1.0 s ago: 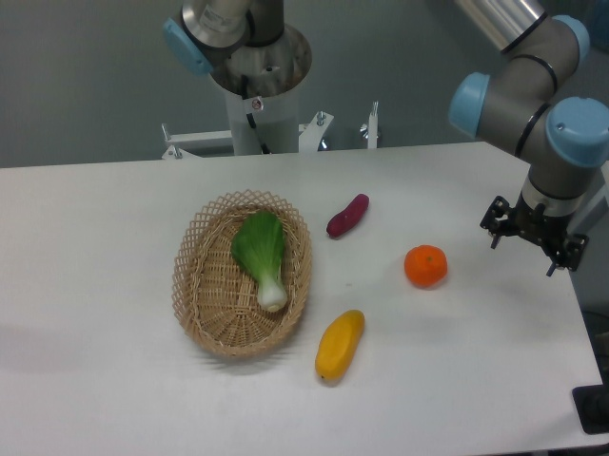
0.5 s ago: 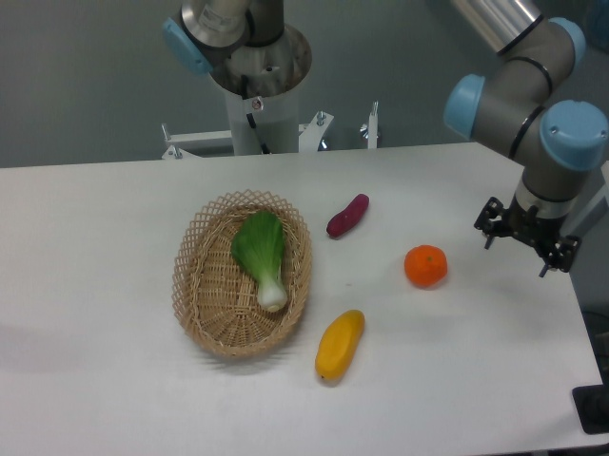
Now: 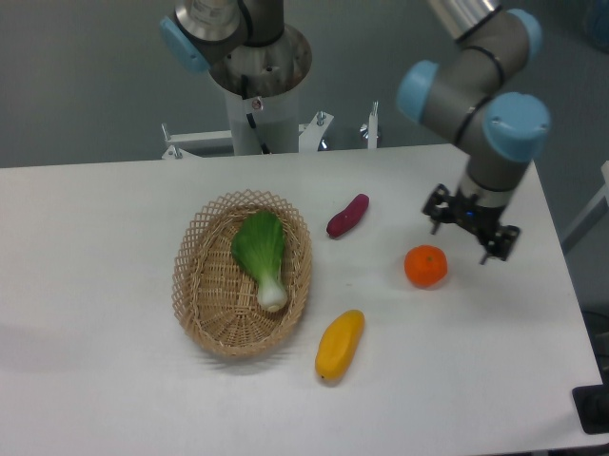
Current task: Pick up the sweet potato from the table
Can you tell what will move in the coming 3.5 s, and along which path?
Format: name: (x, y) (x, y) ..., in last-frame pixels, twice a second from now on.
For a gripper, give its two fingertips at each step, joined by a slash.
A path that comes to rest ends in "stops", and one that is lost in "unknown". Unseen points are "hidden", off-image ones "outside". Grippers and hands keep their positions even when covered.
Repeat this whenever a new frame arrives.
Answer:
purple sweet potato: (348, 216) (348, 216) (348, 216) (348, 216) (348, 215) (356, 215) (403, 223) (435, 229)
gripper: (486, 254)/(441, 228) (415, 249)/(377, 218) (375, 239)/(340, 210) (356, 227)/(323, 198) (348, 225)/(329, 208) (351, 220)/(351, 220) (396, 227)/(396, 227) (452, 243)/(452, 243)

